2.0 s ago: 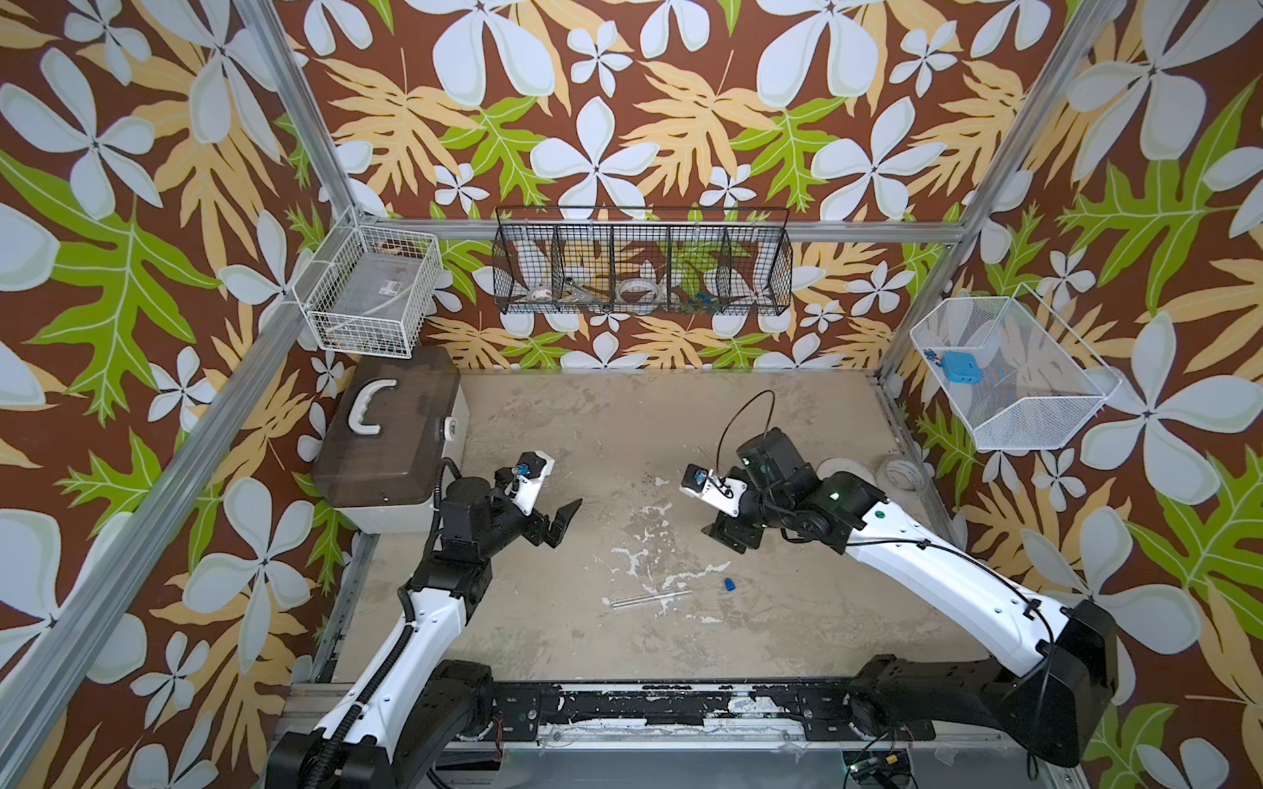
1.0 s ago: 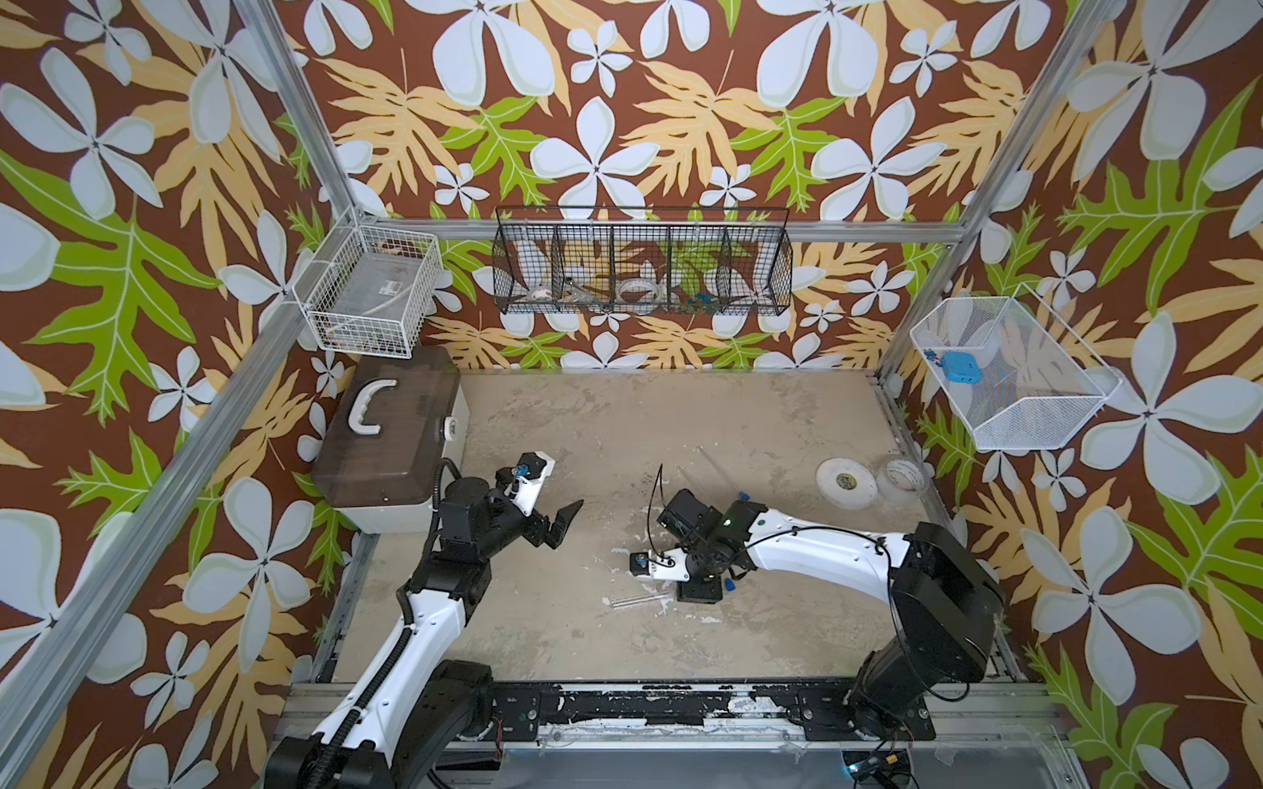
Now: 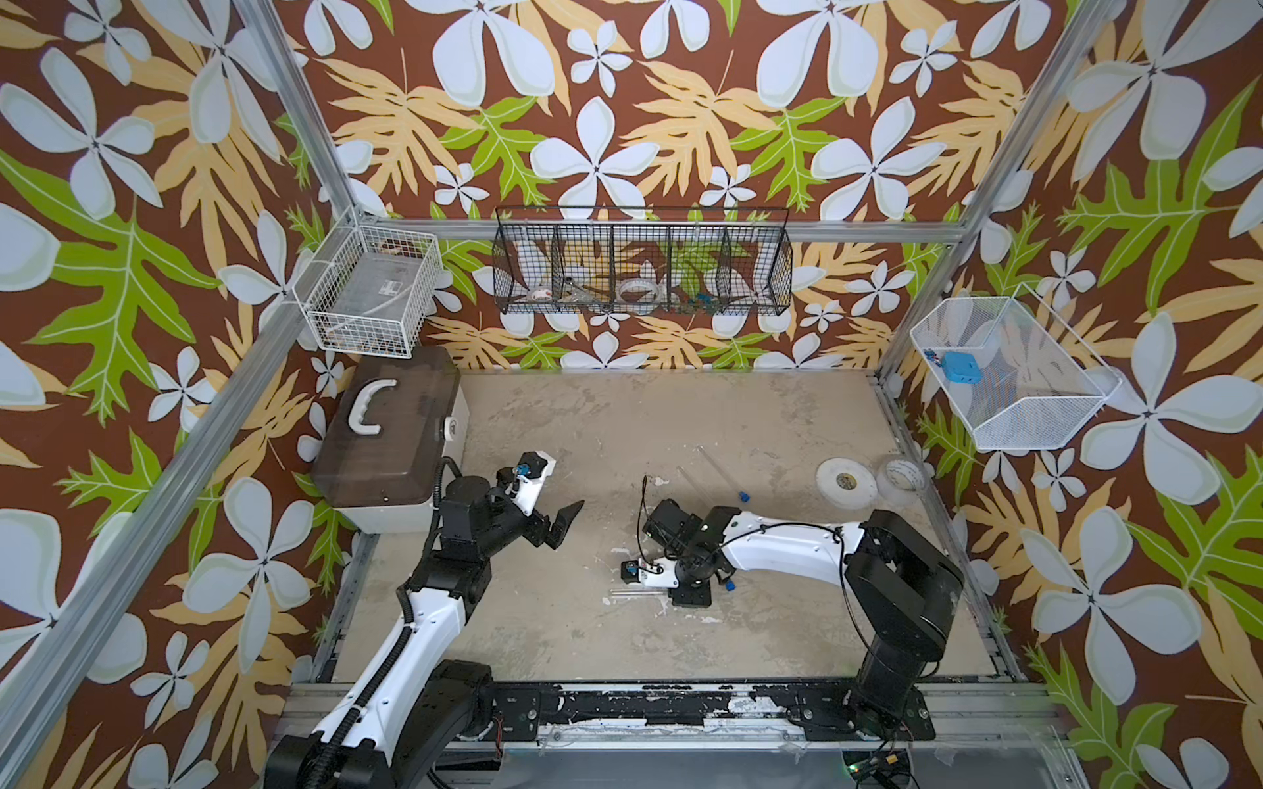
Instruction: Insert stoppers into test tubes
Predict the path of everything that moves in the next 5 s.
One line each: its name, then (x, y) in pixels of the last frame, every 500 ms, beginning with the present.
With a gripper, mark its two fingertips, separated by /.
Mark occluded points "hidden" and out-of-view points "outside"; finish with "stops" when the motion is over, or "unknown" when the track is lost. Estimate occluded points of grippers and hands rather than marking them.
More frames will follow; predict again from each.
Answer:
clear test tube: (651, 594) (651, 586) (647, 578) (637, 572) (632, 569) (630, 568) (631, 568) (634, 568) (622, 544) (614, 513) (613, 514)
robot's left gripper: (542, 471)/(582, 502) (545, 473)/(584, 505) (586, 513)/(605, 556) (603, 535)/(614, 576) (620, 551)/(626, 584) (627, 560)/(630, 581) (630, 566)/(632, 580) (631, 569)/(631, 575) (617, 545)/(619, 552) (606, 514)/(608, 519) (606, 515)/(608, 521)
robot's right gripper: (678, 598)/(678, 588) (679, 594)/(679, 587) (681, 579)/(681, 572) (671, 577)/(670, 569) (660, 575)/(660, 568) (659, 577)/(658, 569) (659, 576)/(658, 568) (659, 577)/(658, 566) (670, 565)/(673, 541) (696, 549)/(715, 536) (725, 584)/(745, 577)

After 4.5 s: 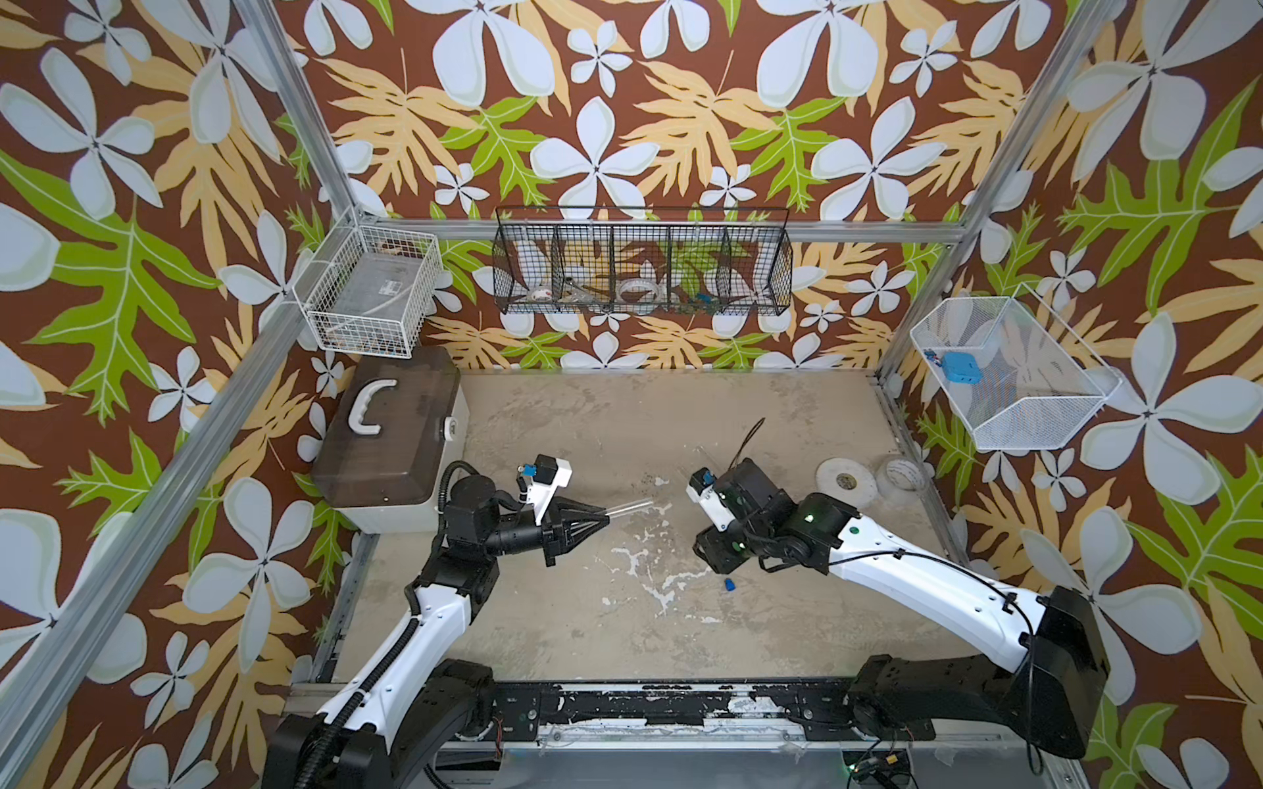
clear test tube: (614, 513) (613, 514) (612, 516) (612, 517) (612, 517) (612, 517) (613, 519) (615, 524) (617, 529) (620, 538) (624, 543)
robot's left gripper: (606, 514)/(608, 519) (606, 515)/(608, 521) (605, 515)/(607, 521) (605, 516)/(607, 522) (605, 517)/(607, 522) (605, 517)/(607, 522) (605, 515)/(607, 521) (606, 509)/(608, 514) (609, 521)/(610, 527) (613, 538)/(614, 545) (616, 543)/(616, 549)
robot's right gripper: (696, 549)/(715, 536) (725, 584)/(745, 577) (727, 593)/(744, 587) (727, 592)/(740, 586) (728, 589)/(736, 585) (729, 585)/(734, 583) (706, 507)/(711, 504) (691, 497)/(694, 492) (685, 525)/(686, 519) (676, 539)/(676, 533) (672, 543)/(672, 537)

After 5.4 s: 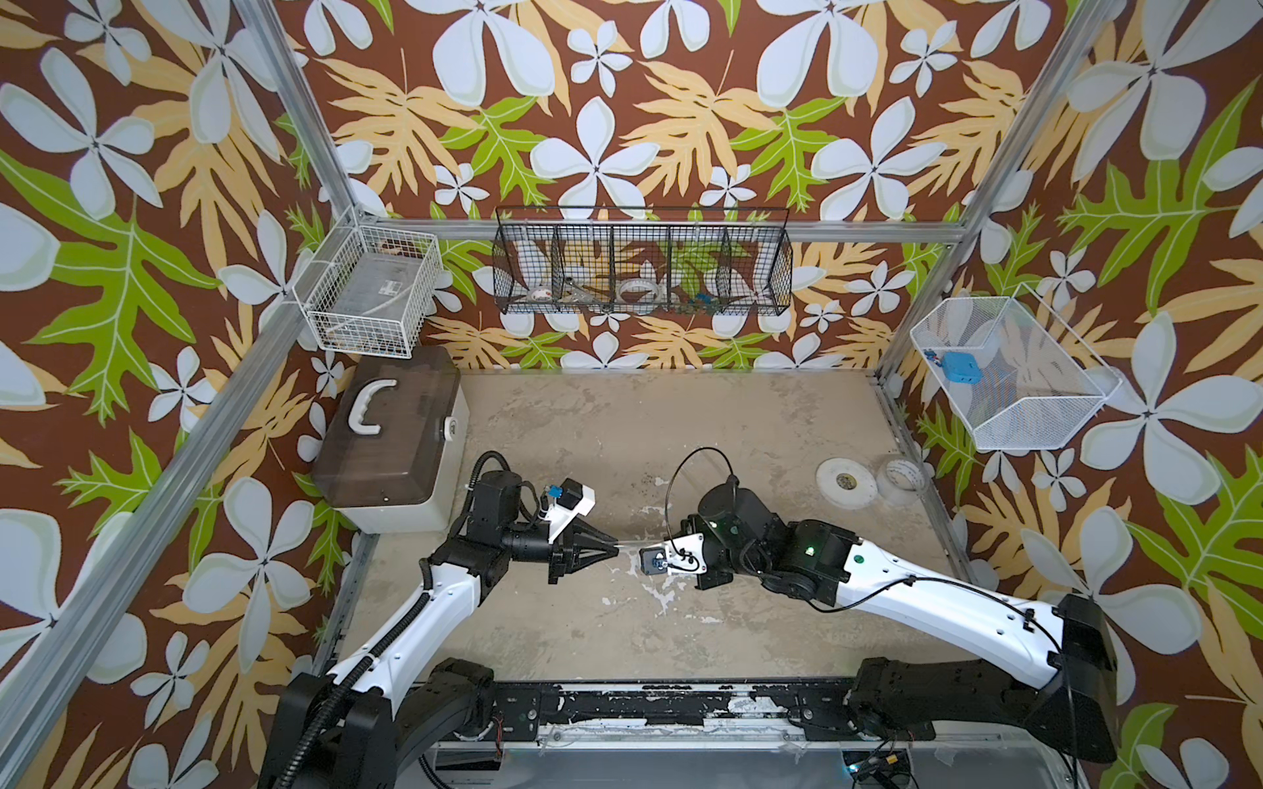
clear test tube: (626, 544) (626, 543) (624, 539) (615, 523) stops
robot's left gripper: (617, 544)/(618, 551) (618, 544)/(619, 551) (617, 542)/(618, 548) (607, 522)/(608, 527) stops
robot's right gripper: (669, 546)/(668, 540) (667, 548)/(666, 541) (655, 551)/(654, 528) (683, 540)/(696, 503) (681, 493)/(687, 487) (662, 497)/(667, 496) (663, 504)/(666, 503) stops

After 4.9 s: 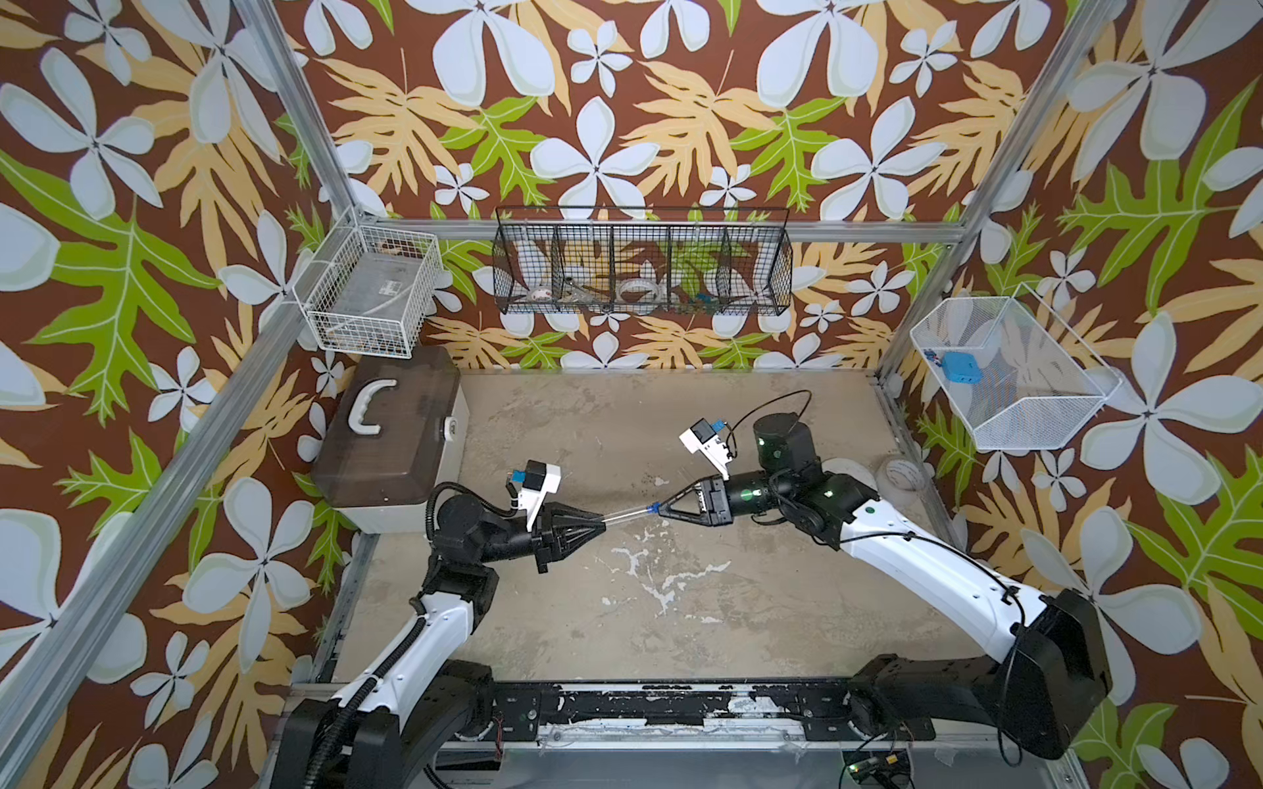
robot's right gripper: (659, 510)/(661, 509) (655, 515)/(657, 515) (652, 508)/(654, 507) (653, 508)/(653, 508) (653, 517)/(653, 517) (654, 529)/(654, 529) (656, 513)/(656, 513) (659, 511)/(659, 511) (660, 528)/(660, 527) (661, 541)/(661, 541) (662, 551)/(659, 533)

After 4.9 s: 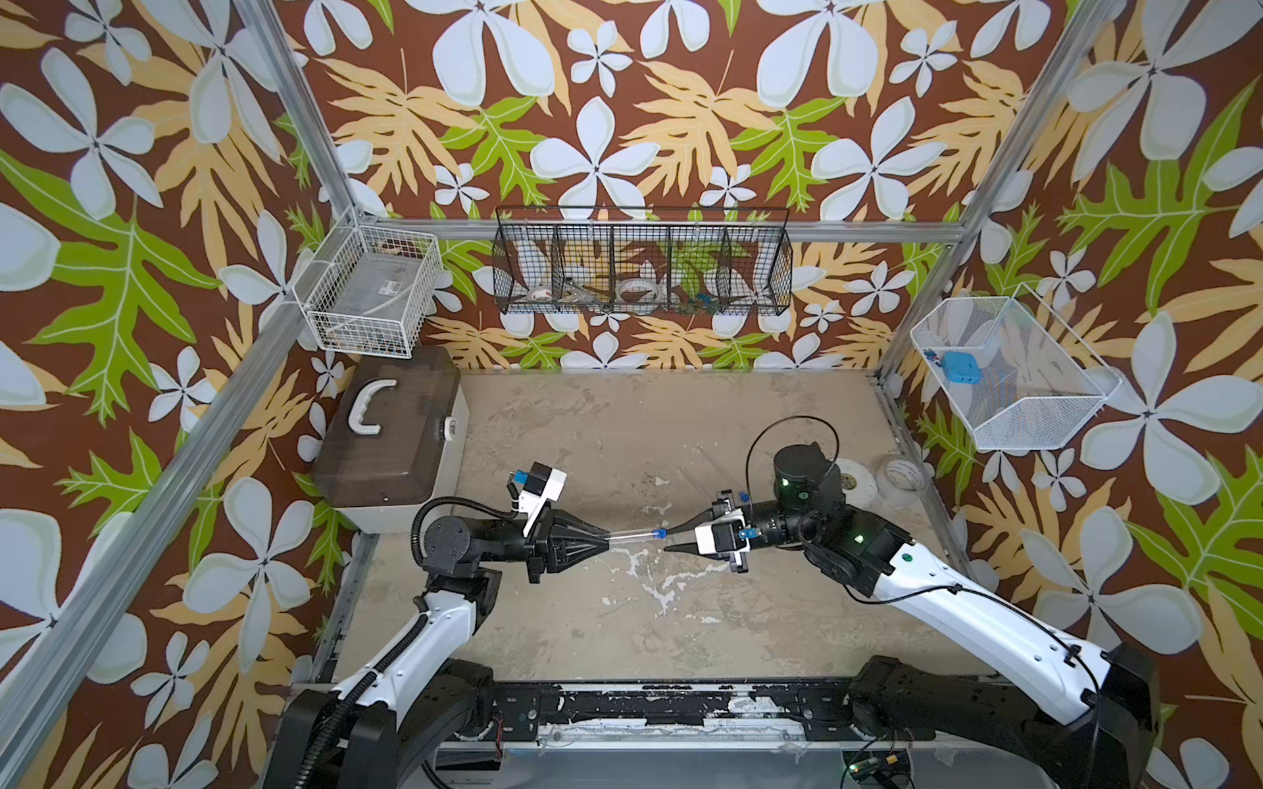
robot's right gripper: (661, 550)/(658, 537) (664, 550)/(661, 529) (666, 544)/(664, 523) (669, 545)/(667, 524) (670, 543)/(668, 522) (684, 538)/(683, 518) (686, 517)/(689, 495) (668, 541)/(668, 505) (681, 534)/(683, 510) (675, 537)/(676, 520) (677, 542)/(677, 525)

